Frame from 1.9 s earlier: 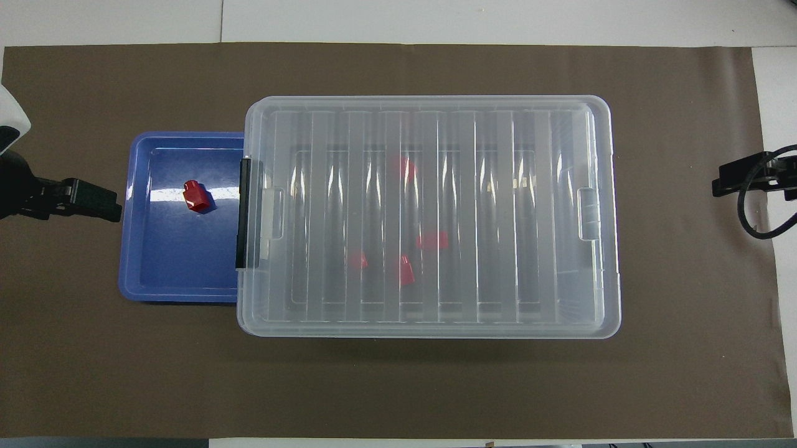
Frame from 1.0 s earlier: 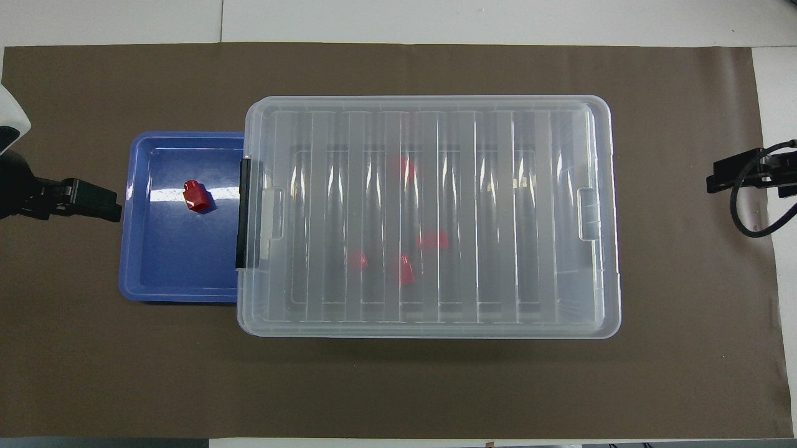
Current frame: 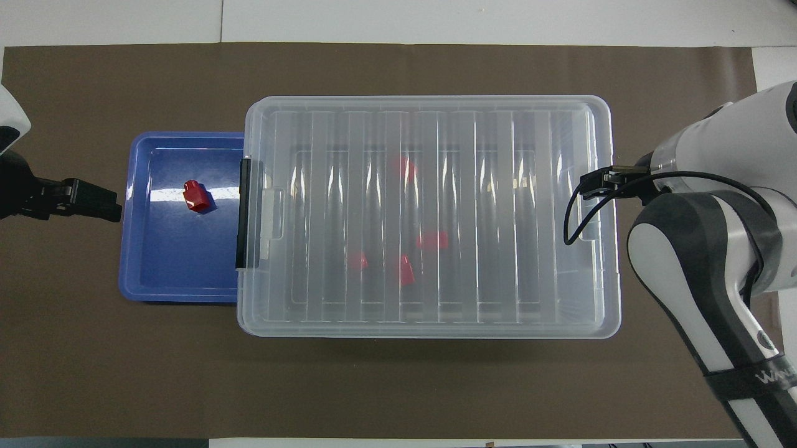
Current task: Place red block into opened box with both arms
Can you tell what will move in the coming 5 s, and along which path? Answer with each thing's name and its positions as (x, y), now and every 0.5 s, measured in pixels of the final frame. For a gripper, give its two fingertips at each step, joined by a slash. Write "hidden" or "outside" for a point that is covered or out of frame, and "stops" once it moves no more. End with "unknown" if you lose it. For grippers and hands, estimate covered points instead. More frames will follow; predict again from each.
clear plastic lid: (430, 217) (431, 217) (463, 217) (498, 217) (532, 217) (558, 218) (570, 218) stops
red block: (196, 195) (196, 195) (196, 195) (196, 195) (196, 195) (196, 195) (196, 195) (196, 195) (196, 195) (180, 185) (187, 171)
robot's left gripper: (110, 211)/(42, 210) (110, 211)/(42, 210) (110, 211)/(42, 210) (115, 201)/(48, 201) (149, 188)/(90, 198) (189, 189)/(141, 202) (209, 187)/(168, 200) (214, 193)/(185, 203) (201, 193)/(186, 198) (186, 184)/(169, 189) (188, 172)/(167, 174)
robot's right gripper: (643, 198)/(589, 193) (655, 207)/(603, 203) (684, 206)/(632, 205) (720, 207)/(668, 208) (757, 209)/(705, 213) (782, 210)/(730, 217) (795, 210)/(743, 217) outside/(746, 216) (796, 188)/(739, 197) (773, 193)/(707, 198) (771, 200)/(705, 203)

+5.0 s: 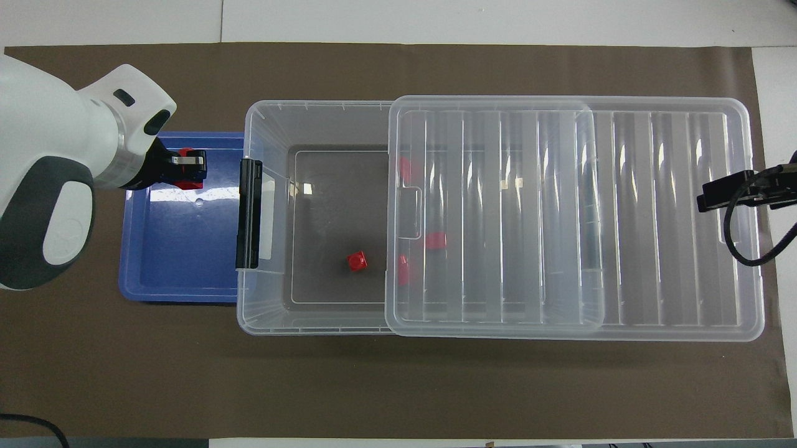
clear plastic lid: (574, 218) (574, 218) (574, 218) (574, 218) (574, 218) (574, 218) (574, 218) (574, 218) (574, 218) (526, 214) (473, 215)
red block: (188, 169) (284, 187) (318, 193) (330, 196) stops
robot's left gripper: (195, 172)/(173, 174) (288, 189)/(268, 191) (322, 190)/(305, 193) (335, 194)/(319, 197) (339, 195)/(317, 200) (344, 180)/(298, 192) (313, 179)/(259, 193) (216, 175)/(158, 182) (157, 179)/(97, 182) (129, 180)/(69, 181) (113, 178)/(48, 178)
robot's right gripper: (771, 200)/(705, 203) (771, 200)/(705, 203) (773, 200)/(706, 203) (776, 201)/(709, 203) (776, 201)/(710, 202) (778, 197)/(756, 198) outside (777, 198)/(776, 198) (754, 195)/(754, 195) (703, 188)/(702, 188) (653, 191)/(652, 191)

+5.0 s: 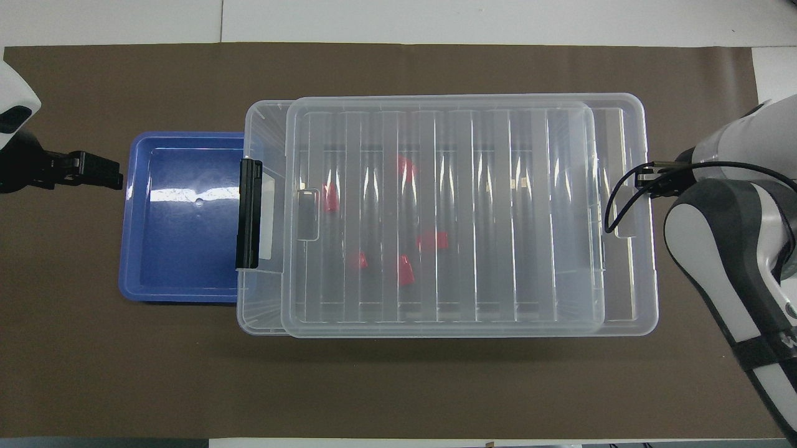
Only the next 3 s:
clear plastic lid: (468, 215) (444, 217) (425, 217) stops
robot's left gripper: (112, 179)/(47, 179) (98, 200)/(28, 199) (99, 198)/(29, 197) (101, 191)/(32, 190) stops
robot's right gripper: (649, 191)/(649, 191) (626, 194)/(626, 193) (607, 199)/(607, 199) (611, 202)/(610, 202) (678, 196)/(662, 195) (772, 193)/(702, 190) (788, 195)/(718, 189)

